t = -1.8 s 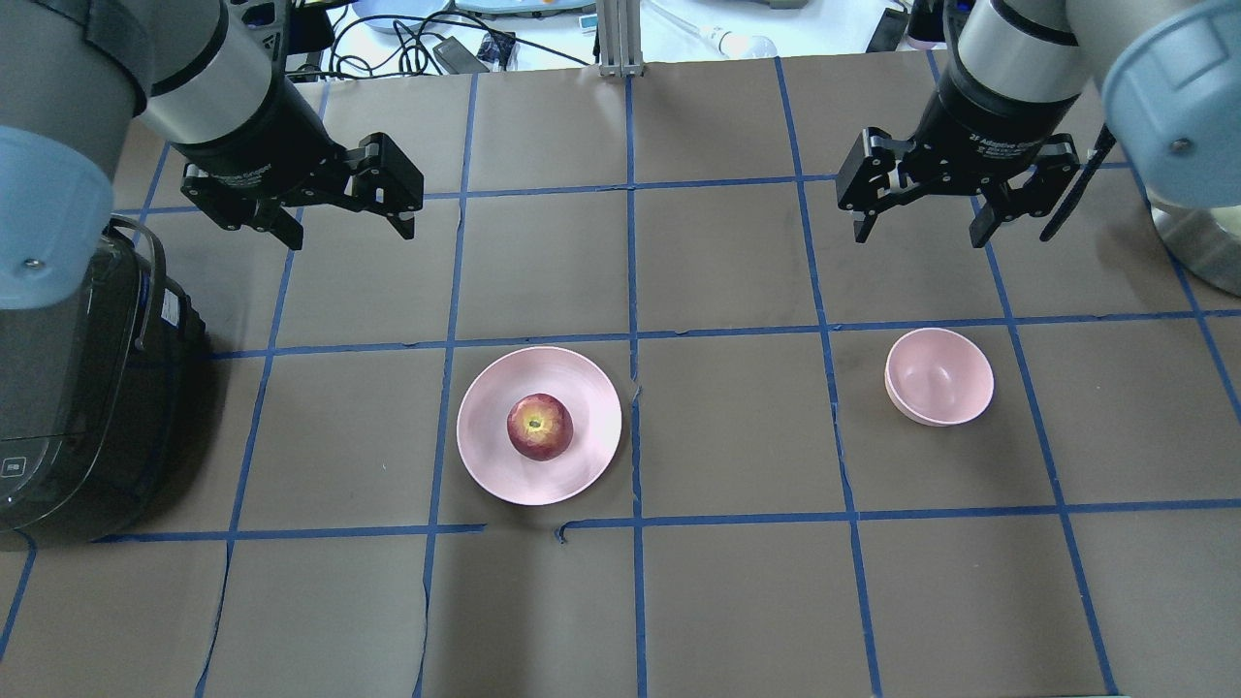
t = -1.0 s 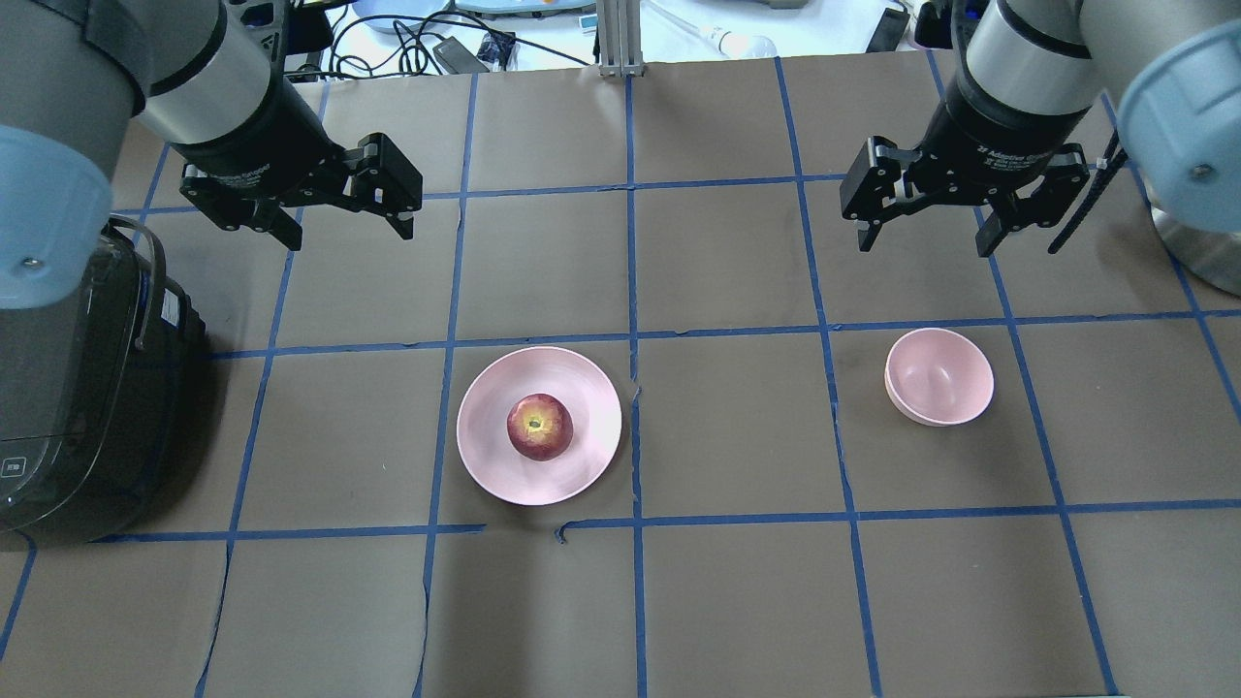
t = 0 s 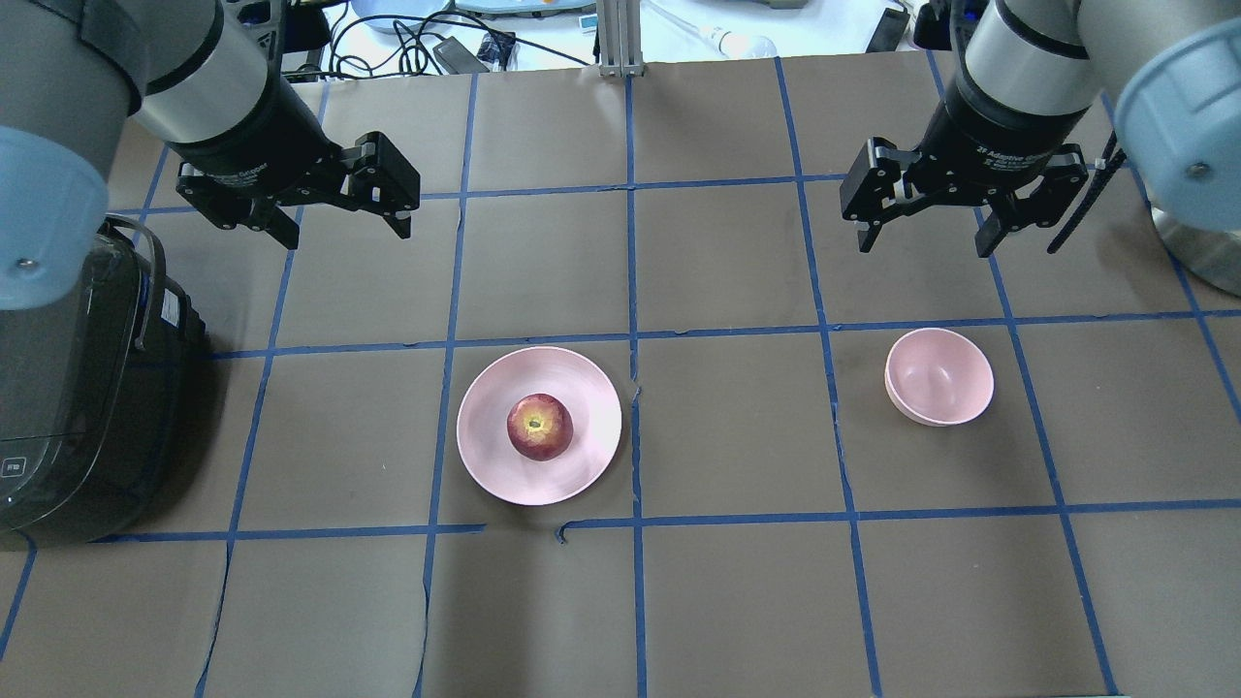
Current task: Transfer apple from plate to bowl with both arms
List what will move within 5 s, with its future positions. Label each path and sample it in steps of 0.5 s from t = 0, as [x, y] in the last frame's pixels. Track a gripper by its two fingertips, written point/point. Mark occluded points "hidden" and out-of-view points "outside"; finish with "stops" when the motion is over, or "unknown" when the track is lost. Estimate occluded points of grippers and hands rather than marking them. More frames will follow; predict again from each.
robot's left gripper: [302, 241]/[404, 229] [302, 239]/[404, 227] [294, 235]/[398, 223] [289, 231]/[394, 219] [294, 233]/[397, 222] [321, 254]/[418, 243] [401, 289]/[493, 277] [461, 351]/[544, 338] [480, 407]/[556, 396] [493, 420]/[566, 408] [500, 424]/[570, 413]
robot's right gripper: [864, 242]/[970, 247] [865, 242]/[972, 246] [865, 242]/[972, 246] [865, 243]/[971, 247] [863, 242]/[969, 246] [864, 242]/[970, 246] [866, 241]/[972, 245] [902, 235]/[1006, 232] [985, 236]/[1074, 233] [952, 324]/[1026, 320] [938, 371]/[1006, 367]

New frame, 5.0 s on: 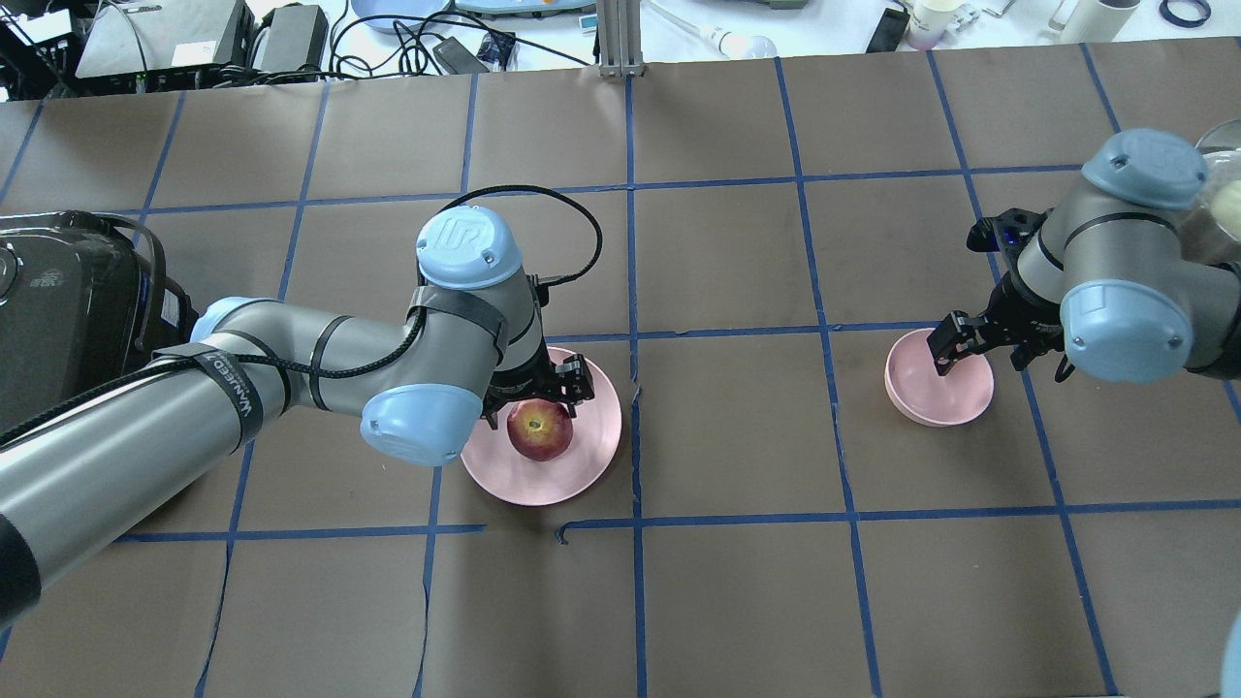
red apple: [539, 427] [537, 428] [539, 392] [542, 353] [548, 320] [554, 297] [560, 299] [579, 301] [660, 333] [721, 363] [744, 386]
small pink bowl: [938, 376] [937, 376] [902, 359] [858, 347] [792, 363] [742, 379] [742, 388] [745, 392] stops
robot's left gripper: [500, 424]/[570, 413] [505, 426]/[569, 416] [511, 405]/[569, 396] [510, 327]/[572, 317] [517, 297]/[582, 287] [521, 299]/[586, 289] [526, 301]/[590, 290] [545, 303]/[608, 290] [621, 334]/[681, 314] [703, 377]/[757, 350] [716, 391]/[772, 362]
robot's right gripper: [938, 371]/[1006, 367] [947, 386]/[982, 385] [951, 375]/[956, 375] [858, 359]/[862, 360] [805, 382]/[810, 383] [774, 392]/[778, 393] [776, 402]/[780, 403] [776, 376]/[820, 383] [822, 289]/[900, 296] [877, 233]/[967, 238] [902, 221]/[996, 226]

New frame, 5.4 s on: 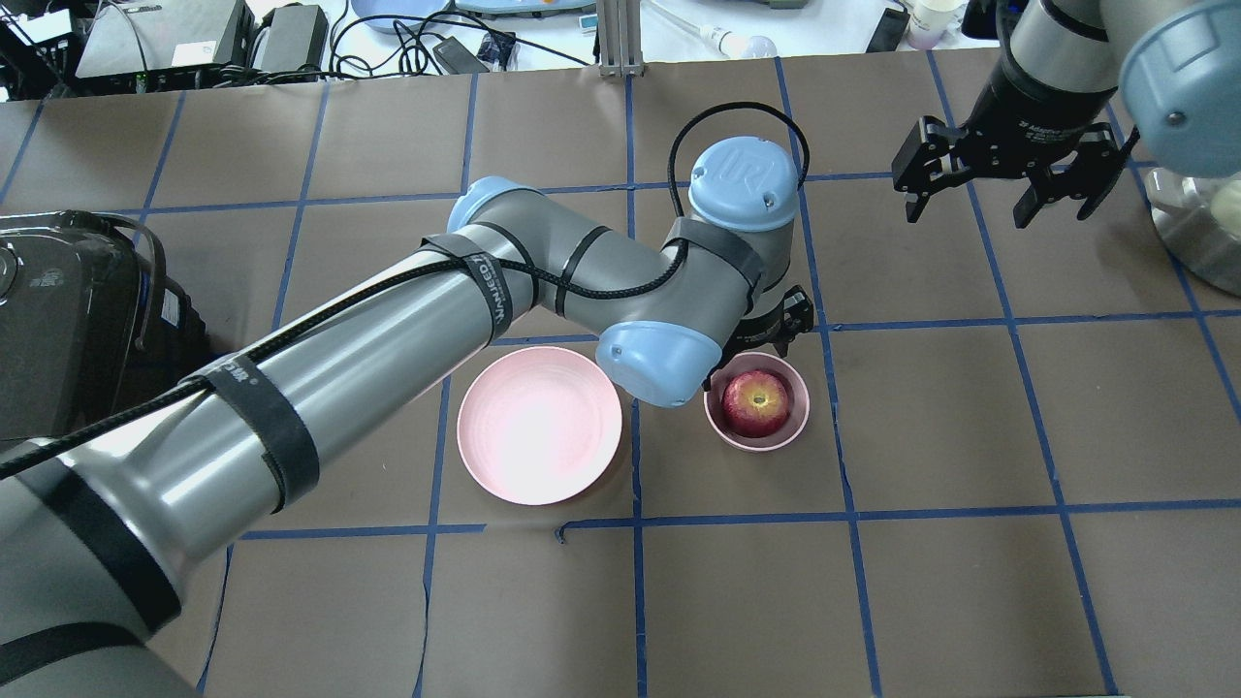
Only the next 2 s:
robot's left gripper: [707, 381]/[775, 350] [672, 342]/[756, 316] [619, 348]/[721, 325] [459, 286]/[566, 276] [283, 217]/[386, 223]
robot's right gripper: [910, 214]/[1008, 219] [904, 211]/[1004, 215] [847, 227]/[946, 222] stops

